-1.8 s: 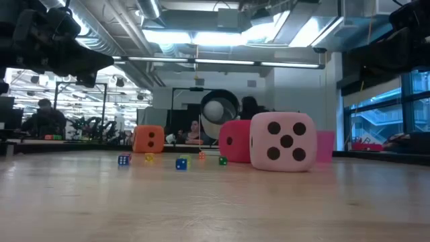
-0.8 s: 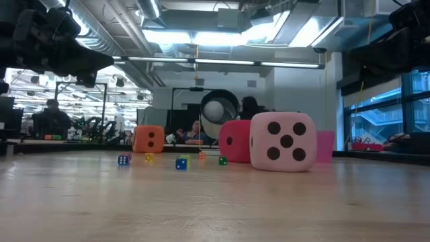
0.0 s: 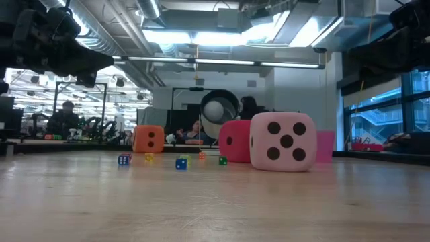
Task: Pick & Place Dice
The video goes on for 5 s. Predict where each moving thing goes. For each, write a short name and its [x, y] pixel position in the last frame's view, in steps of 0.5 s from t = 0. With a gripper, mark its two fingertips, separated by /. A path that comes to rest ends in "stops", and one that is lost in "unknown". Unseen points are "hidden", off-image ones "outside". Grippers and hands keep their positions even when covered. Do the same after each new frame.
robot's left gripper: [113, 74]/[113, 73] [113, 74]/[113, 73] [115, 66]/[114, 65] [118, 43]/[117, 43] [121, 66]/[119, 61] [131, 43]/[125, 32] [151, 73]/[154, 76] [163, 95]/[165, 102] [155, 101]/[157, 109] [155, 113]/[158, 123] [149, 125]/[149, 137]
robot's right gripper: [351, 51]/[349, 52] [351, 48]/[349, 50] [344, 52]/[343, 54] [337, 60]/[337, 61] [338, 44]/[338, 45] [333, 32]/[332, 34] [316, 49]/[315, 51] [319, 52]/[315, 57] [321, 59]/[315, 65] [322, 68]/[317, 74] [322, 68]/[316, 74]

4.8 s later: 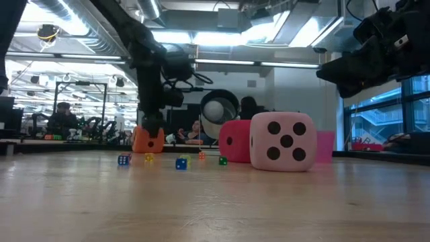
robot's left gripper: [150, 125]/[151, 136] [148, 124]/[149, 136] [148, 130]/[148, 133] [148, 134]/[148, 134] [146, 125]/[146, 125] [154, 101]/[154, 101] [139, 87]/[137, 93] [142, 107]/[136, 115] [135, 111]/[132, 120] [140, 114]/[134, 123] [141, 119]/[135, 128]
robot's right gripper: [322, 68]/[316, 74] [322, 68]/[316, 74] [322, 68]/[316, 74] [322, 70]/[317, 75] [322, 72]/[317, 78] [322, 73]/[317, 78] [322, 73]/[317, 78] [322, 76]/[317, 81] [322, 80]/[318, 85] stops

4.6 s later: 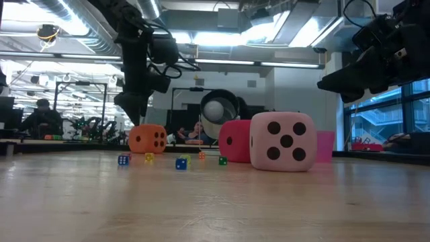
robot's left gripper: [140, 114]/[134, 122] [141, 122]/[135, 130] [146, 123]/[142, 131] [157, 121]/[158, 128] [158, 118]/[157, 126] [150, 108]/[147, 117] [147, 109]/[150, 116] [151, 114]/[154, 124] [149, 122]/[153, 133] [146, 123]/[151, 135] [141, 138]/[143, 145]

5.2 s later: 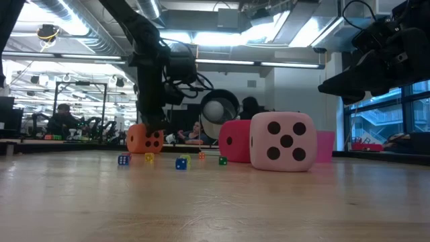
large orange plush die: [145, 138] [153, 135] [157, 138] stops
robot's left gripper: [143, 139]/[143, 141] [147, 145]/[147, 145] [151, 128]/[151, 128] [148, 96]/[150, 97] [146, 96]/[149, 102] [149, 108]/[148, 119] [157, 114]/[155, 127] [154, 119]/[154, 131] [155, 126]/[155, 138] [154, 128]/[155, 139] [154, 134]/[155, 140]
robot's right gripper: [323, 85]/[319, 89] [323, 85]/[319, 89] [323, 85]/[319, 89] [323, 85]/[318, 89] [323, 85]/[318, 89] [325, 92]/[320, 95] stops

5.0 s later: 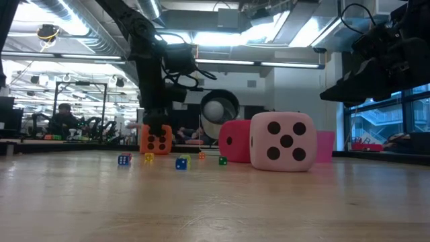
large orange plush die: [155, 139] [155, 139] [155, 139] [155, 139] [155, 139] [154, 136] [156, 132] [167, 119] [178, 104] [189, 99] [195, 108]
robot's left gripper: [154, 134]/[155, 140] [149, 147]/[149, 152] [151, 149]/[151, 151] [157, 133]/[157, 134] [158, 130]/[158, 130] [154, 112]/[154, 112] [158, 109]/[158, 109] [165, 100]/[165, 100] [173, 75]/[173, 75] [183, 62]/[183, 62] [192, 59]/[191, 59]
robot's right gripper: [325, 93]/[320, 96] [325, 93]/[320, 96] [325, 93]/[320, 96] [325, 93]/[320, 96] [325, 93]/[320, 96] [323, 93]/[319, 96] [322, 91]/[318, 94] [321, 85]/[317, 89] [320, 81]/[316, 85] stops

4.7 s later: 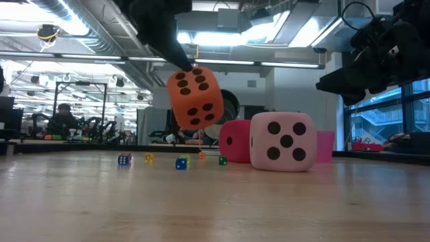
large orange plush die: [195, 98] [195, 115] [196, 132] [190, 137] [191, 137] [192, 137] [192, 137] [191, 137] [192, 137] [194, 137] [216, 139]
small blue die: [181, 164] [175, 167] [168, 170] stops
robot's left gripper: [186, 60]/[186, 60] [196, 64]/[195, 64] [202, 70]/[202, 70] [205, 48]/[205, 48] [171, 35]/[172, 36] [147, 50]/[148, 48] [137, 75]/[135, 70] [135, 83]/[132, 74] [142, 105]/[141, 97] [167, 132]/[167, 127] [183, 128]/[182, 118]
robot's right gripper: [320, 81]/[316, 86] [320, 81]/[316, 86] [320, 81]/[316, 86] [318, 56]/[314, 63] [286, 21]/[280, 28] [224, 40]/[215, 56] [183, 78]/[188, 80] [167, 58]/[181, 65] [185, 103]/[199, 93] [196, 114]/[210, 98] [207, 122]/[217, 102]

